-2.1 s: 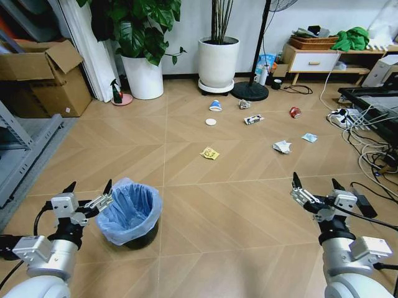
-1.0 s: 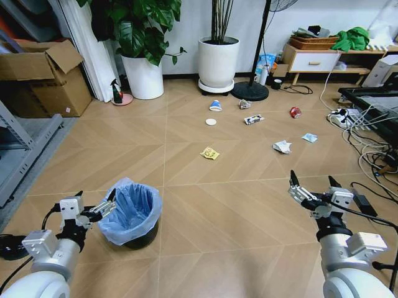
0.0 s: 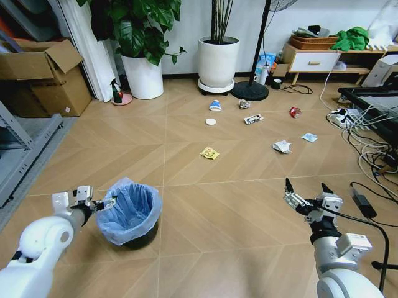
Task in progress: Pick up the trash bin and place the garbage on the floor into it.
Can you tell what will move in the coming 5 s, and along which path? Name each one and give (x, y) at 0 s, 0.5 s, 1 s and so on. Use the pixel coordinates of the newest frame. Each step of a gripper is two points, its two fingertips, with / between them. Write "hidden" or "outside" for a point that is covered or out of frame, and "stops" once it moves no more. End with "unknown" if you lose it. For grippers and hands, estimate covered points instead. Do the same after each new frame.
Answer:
trash bin with blue liner: (130, 214) (130, 214) (130, 214) (131, 214) (133, 207) (134, 202) (132, 188) (131, 191) stops
yellow snack wrapper: (210, 153) (210, 153) (210, 153) (210, 153) (210, 153) (210, 153) (210, 153) (210, 153) (210, 163) (212, 179) (215, 201)
white plastic lid: (211, 122) (211, 122) (211, 122) (211, 122) (211, 122) (211, 122) (211, 122) (211, 122) (211, 128) (212, 139) (214, 152)
crushed blue paper cup: (215, 106) (215, 106) (215, 106) (215, 106) (215, 106) (215, 106) (215, 106) (215, 106) (215, 111) (217, 119) (219, 130)
robot's left gripper: (91, 202)/(115, 199) (98, 202)/(120, 199) (96, 205)/(118, 203) (106, 205)/(117, 204) (112, 205)/(112, 205) (113, 199)/(113, 199) (108, 185)/(108, 185) (103, 189)/(103, 189) (106, 190)/(106, 190) stops
robot's right gripper: (320, 184)/(289, 180) (322, 186)/(291, 181) (322, 186)/(291, 182) (322, 186)/(291, 181) (323, 185)/(292, 181) (323, 182)/(292, 177) (320, 175)/(290, 171) (317, 172)/(286, 171) (315, 173)/(285, 172) (313, 176)/(283, 175) (312, 177)/(282, 176)

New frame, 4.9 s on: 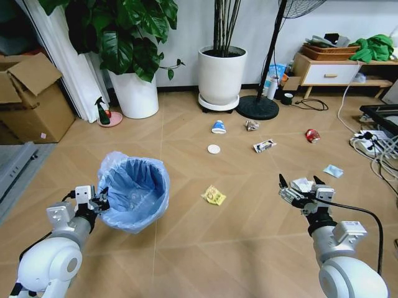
yellow snack wrapper: (214, 196) (217, 222) (222, 260) (224, 276) stops
white plastic lid: (214, 149) (216, 165) (220, 186) (221, 196) stops
crushed blue paper cup: (219, 127) (221, 140) (225, 156) (226, 163) stops
robot's left gripper: (107, 190)/(107, 190) (108, 190)/(108, 190) (108, 190)/(108, 190) (109, 190)/(109, 190) (108, 192)/(108, 192) (113, 193)/(113, 193) stops
robot's right gripper: (312, 176)/(282, 176) (311, 177)/(282, 176) (311, 178)/(281, 177) (294, 188)/(268, 188) (256, 218)/(237, 224) (258, 246)/(248, 265) (245, 250)/(238, 271) (233, 247)/(226, 269) (228, 248)/(222, 270) (227, 252)/(222, 275) (227, 255)/(222, 278)

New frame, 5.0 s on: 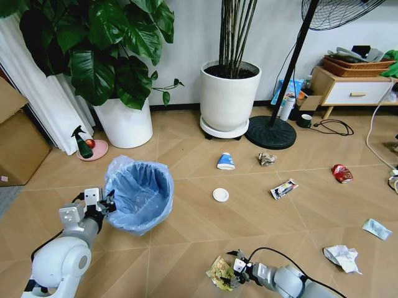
trash bin with blue liner: (139, 195) (140, 195) (140, 194) (141, 196) (144, 201) (148, 206) (152, 200) (156, 190) (156, 189) (155, 190) (153, 192)
yellow snack wrapper: (223, 274) (221, 270) (222, 268) (225, 246) (229, 190) (198, 147) (160, 162) (157, 171) (161, 190) (162, 202) (160, 205)
robot's left gripper: (113, 192)/(113, 192) (114, 192)/(114, 192) (114, 192)/(115, 192) (115, 192)/(115, 192) (116, 194)/(116, 194) (124, 200)/(124, 200) (129, 191)/(130, 191) (135, 182)/(135, 182) (136, 181)/(137, 181) (134, 180)/(134, 180) (130, 183)/(130, 183)
robot's right gripper: (227, 255)/(222, 278) (225, 258)/(221, 273) (225, 264)/(224, 267) (227, 260)/(227, 260) (239, 198)/(239, 198) (214, 142)/(214, 142) (159, 161)/(159, 162) (161, 165)/(158, 170) (168, 156)/(158, 174) (219, 148)/(202, 160) (270, 184)/(251, 190)

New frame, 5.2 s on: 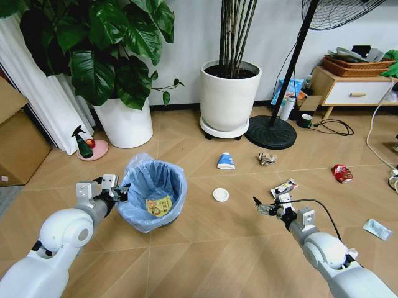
white plastic lid: (221, 194) (221, 194) (221, 194) (222, 202) (224, 214) (226, 227) (227, 231) (228, 236) (228, 240) (227, 238) (226, 235)
crushed blue paper cup: (226, 161) (226, 161) (226, 161) (227, 167) (229, 175) (231, 184) (232, 188) (233, 191) stops
robot's right gripper: (274, 191)/(255, 197) (274, 193)/(254, 200) (269, 196)/(251, 202) (269, 196)/(251, 202) (269, 196)/(250, 202) (269, 196)/(251, 202) (265, 204)/(247, 210) (237, 217)/(221, 225) (242, 224)/(227, 233) (237, 229)/(222, 237) (234, 230)/(222, 237)

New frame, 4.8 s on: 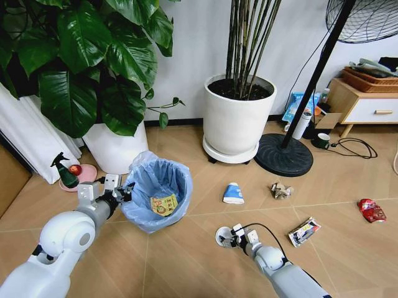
trash bin with blue liner: (157, 192) (157, 191) (158, 190) (157, 191) (156, 193) (161, 194) (167, 186) (172, 184) (164, 182) stops
yellow snack wrapper: (164, 205) (164, 204) (165, 202) (164, 204) (163, 206) (167, 208) (173, 200) (180, 197) (172, 194) (170, 196) (170, 198)
white plastic lid: (225, 237) (228, 232) (228, 232) (233, 228) (252, 183) (200, 139) (170, 165) (175, 201) (166, 198) (164, 199) (164, 201)
robot's left gripper: (133, 185)/(133, 185) (134, 183)/(134, 183) (134, 183)/(134, 183) (134, 183)/(134, 183) (133, 185)/(133, 185) (139, 187)/(139, 187) (146, 177)/(146, 177) (150, 176)/(151, 176) (142, 174)/(142, 174) (139, 174)/(139, 174) (139, 177)/(139, 177)
robot's right gripper: (236, 229)/(221, 238) (233, 231)/(225, 236) (231, 233)/(228, 234) (234, 228)/(232, 229) (250, 190)/(248, 191) (209, 136)/(207, 137) (169, 161)/(167, 163) (179, 154)/(167, 164) (231, 140)/(213, 147) (248, 188)/(232, 191) (237, 194)/(221, 196)

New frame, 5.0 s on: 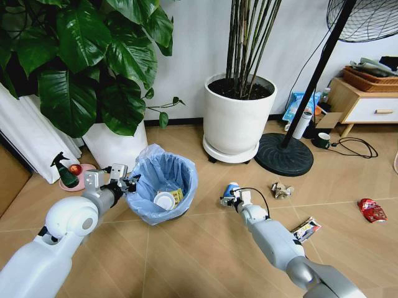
crushed blue paper cup: (233, 194) (232, 193) (234, 192) (235, 179) (235, 160) (236, 140) (217, 141) (187, 156) (161, 178) (167, 205) (165, 206)
robot's right gripper: (237, 194)/(221, 196) (237, 196)/(221, 198) (234, 196)/(226, 197) (233, 197)/(232, 197) (234, 192)/(234, 192) (238, 162)/(238, 162) (218, 135)/(218, 135) (173, 163)/(173, 163) (175, 173)/(170, 177) (196, 154)/(180, 164) (258, 144)/(236, 150)

